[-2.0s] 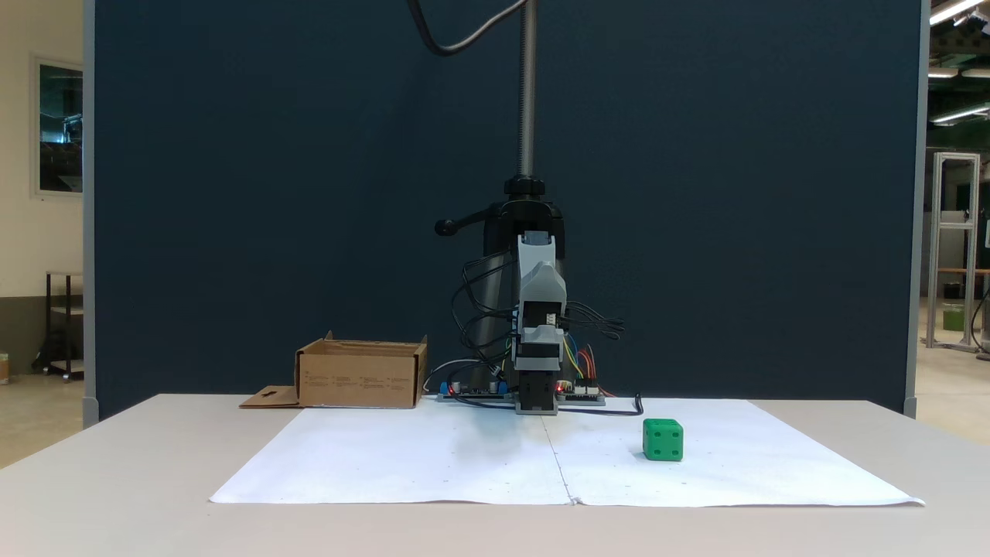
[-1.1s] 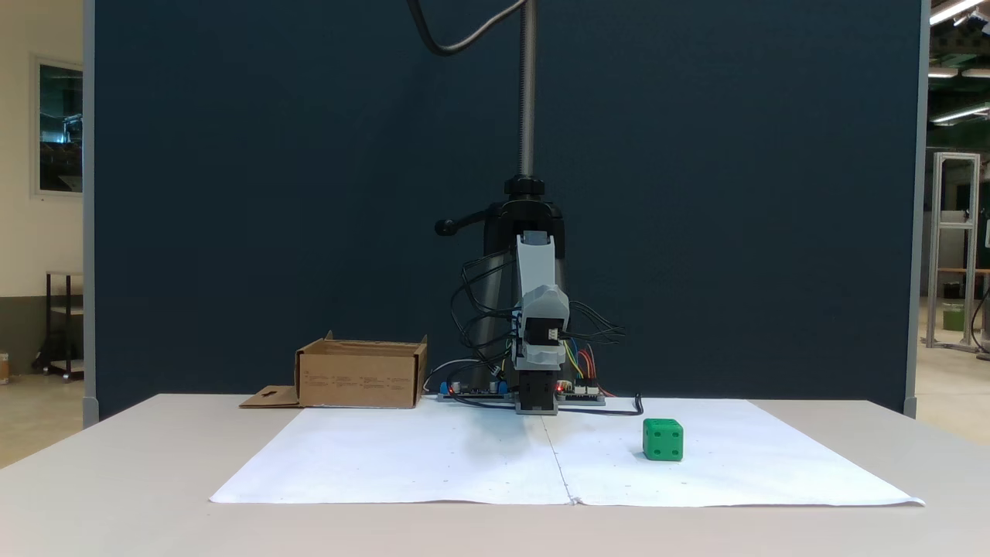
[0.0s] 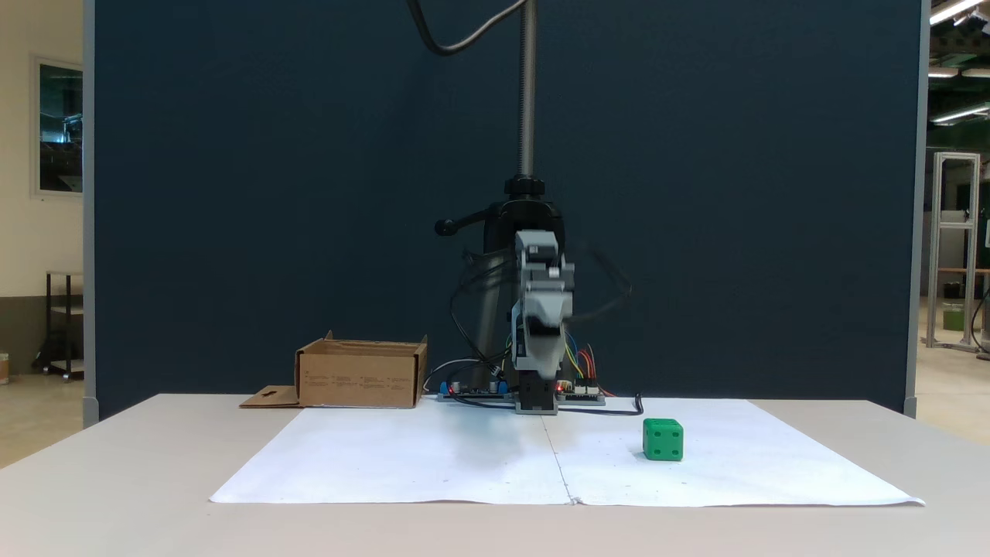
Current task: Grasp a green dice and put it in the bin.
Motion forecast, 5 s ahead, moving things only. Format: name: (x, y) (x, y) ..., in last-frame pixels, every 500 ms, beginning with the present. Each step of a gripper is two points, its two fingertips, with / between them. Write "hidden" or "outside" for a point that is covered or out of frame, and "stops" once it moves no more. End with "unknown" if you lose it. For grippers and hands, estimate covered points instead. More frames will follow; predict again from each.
gripper: (559, 267)/(560, 317) (574, 261)/(562, 302) (645, 281)/(610, 309) (676, 316)/(635, 336) (689, 297)/(644, 319) (725, 334)/(673, 349) (733, 382)/(679, 389) (745, 388)/(690, 395) (761, 411)/(705, 418) (767, 417)/(712, 425) (774, 425)/(718, 433)

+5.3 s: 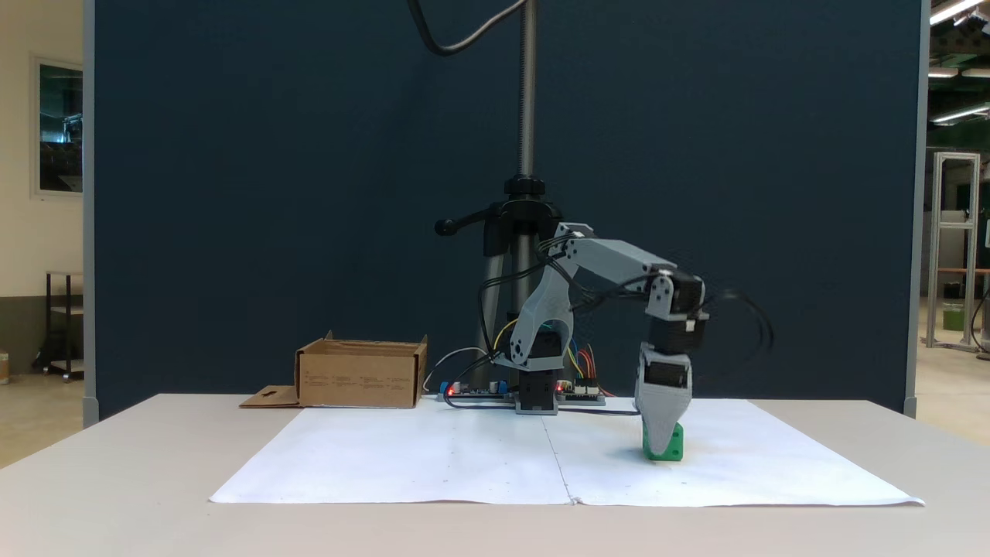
green dice: (662, 439) (662, 439) (662, 439) (662, 438) (645, 439) (506, 379) (383, 329) (367, 328) (367, 342) hidden hidden
gripper: (765, 440)/(708, 446) (762, 452)/(705, 457) (766, 452)/(710, 457) (758, 455)/(713, 460) (739, 460)/(709, 463) (522, 375)/(509, 387) (303, 304)/(321, 322) (307, 274)/(318, 289) (317, 317)/(326, 330) (309, 309)/(323, 330) (268, 200)/(282, 235)

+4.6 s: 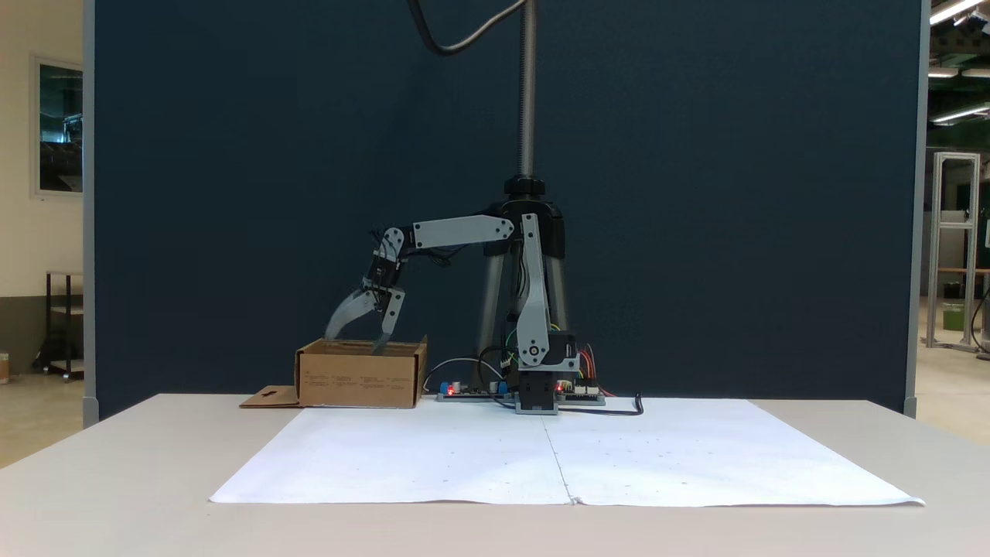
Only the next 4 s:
gripper: (306, 307)/(320, 329) (273, 182)/(287, 222) (400, 147)/(406, 204) (556, 213)/(551, 267) (553, 231)/(551, 284) (551, 283)/(550, 333) (552, 265)/(552, 313) (547, 218)/(549, 255) (548, 216)/(550, 252)

